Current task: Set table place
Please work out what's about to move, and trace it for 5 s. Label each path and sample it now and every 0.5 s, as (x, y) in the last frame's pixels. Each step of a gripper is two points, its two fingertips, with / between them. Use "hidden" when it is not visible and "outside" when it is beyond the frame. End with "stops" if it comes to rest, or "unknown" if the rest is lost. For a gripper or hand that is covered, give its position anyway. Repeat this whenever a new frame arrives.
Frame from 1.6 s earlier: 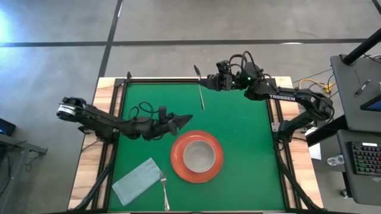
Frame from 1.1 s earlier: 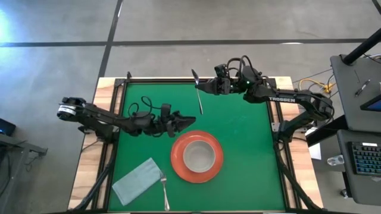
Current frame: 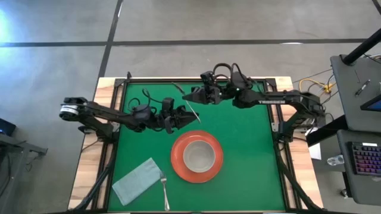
metal spoon: (186, 102) (186, 100) (185, 98) (186, 97) (186, 99) (183, 119) (180, 147) (181, 158) (183, 166) (185, 161) (187, 159)
robot's left gripper: (198, 113)/(195, 116) (195, 110)/(192, 114) (195, 114)/(193, 117) (194, 114)/(194, 114) (194, 116)/(194, 116) (192, 135)/(192, 135) (168, 166)/(168, 166) (169, 178)/(169, 178) (172, 175)/(172, 175) (175, 170)/(175, 170) (177, 168)/(178, 168)
robot's right gripper: (184, 97)/(184, 97) (183, 95)/(183, 95) (183, 93)/(183, 93) (183, 93)/(183, 93) (186, 96)/(185, 96) (202, 111)/(200, 111) (214, 118)/(214, 118) (210, 127)/(210, 127) (204, 136)/(204, 136) (199, 150)/(199, 150) (194, 155)/(194, 155)

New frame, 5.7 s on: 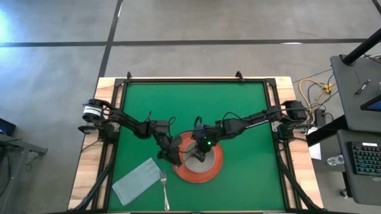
metal spoon: (188, 158) (190, 156) (192, 154) (195, 152) stops
robot's left gripper: (179, 167)/(181, 165) (179, 161)/(181, 160) (177, 151)/(178, 149) (172, 139)/(173, 137) (165, 172)/(167, 171) (165, 183)/(169, 182) (167, 187)/(172, 186) (162, 187)/(167, 187) stops
robot's right gripper: (193, 155)/(193, 155) (194, 155)/(194, 155) (195, 154)/(195, 154) (195, 132)/(195, 132) (208, 123)/(208, 123) (211, 117)/(213, 114) (215, 120)/(217, 116) stops

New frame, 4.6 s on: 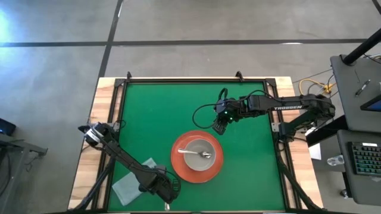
metal fork: (165, 191) (164, 182) (166, 171) (174, 136) (184, 118) (192, 113) (194, 114) (197, 111) (206, 109) (232, 114) (242, 139)
robot's left gripper: (164, 190)/(167, 190) (166, 186)/(166, 186) (168, 172)/(168, 172) (173, 132)/(173, 132) (186, 113)/(186, 113) (193, 109)/(193, 109) (194, 109)/(194, 109) (194, 113)/(195, 113) (188, 117)/(192, 119) (187, 128)/(193, 131) (186, 130)/(192, 132)
robot's right gripper: (214, 121)/(217, 118) (215, 121)/(217, 118) (216, 122)/(218, 120) (203, 133)/(204, 130) (198, 131)/(200, 127) (198, 129)/(201, 124) (200, 128)/(201, 125) (201, 126)/(201, 126) (206, 121)/(206, 121) (238, 133)/(238, 133) (248, 157)/(249, 157)

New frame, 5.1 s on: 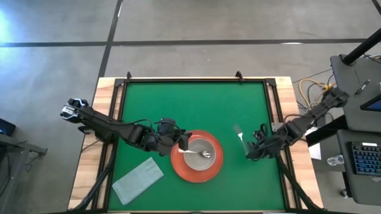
metal fork: (241, 140) (232, 153) (226, 156) stops
robot's left gripper: (186, 130)/(192, 132) (186, 131)/(192, 133) (186, 133)/(192, 135) (186, 134)/(191, 137) (186, 135)/(191, 137) (185, 135)/(191, 137) (186, 135)/(191, 137) (186, 135)/(191, 137) (186, 135)/(191, 137) (192, 134)/(197, 139) (189, 145)/(185, 156)
robot's right gripper: (247, 158)/(247, 158) (236, 169)/(236, 169) (229, 176)/(229, 176) (227, 173)/(227, 173) (225, 171)/(228, 171) (228, 168)/(232, 168) (227, 170)/(231, 169) (227, 167)/(231, 167) (225, 169)/(229, 168) (221, 162)/(223, 161) (248, 153)/(244, 148)

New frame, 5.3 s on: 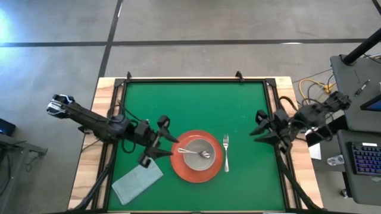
robot's left gripper: (178, 142)/(173, 153) (168, 121)/(164, 130) (143, 106)/(141, 114) (137, 111)/(135, 119) (137, 109)/(135, 117) (144, 110)/(143, 117) stops
robot's right gripper: (254, 142)/(251, 137) (265, 127)/(262, 123) (274, 116)/(272, 111) (260, 122)/(258, 117) (251, 124)/(249, 119) (243, 123)/(243, 119) stops

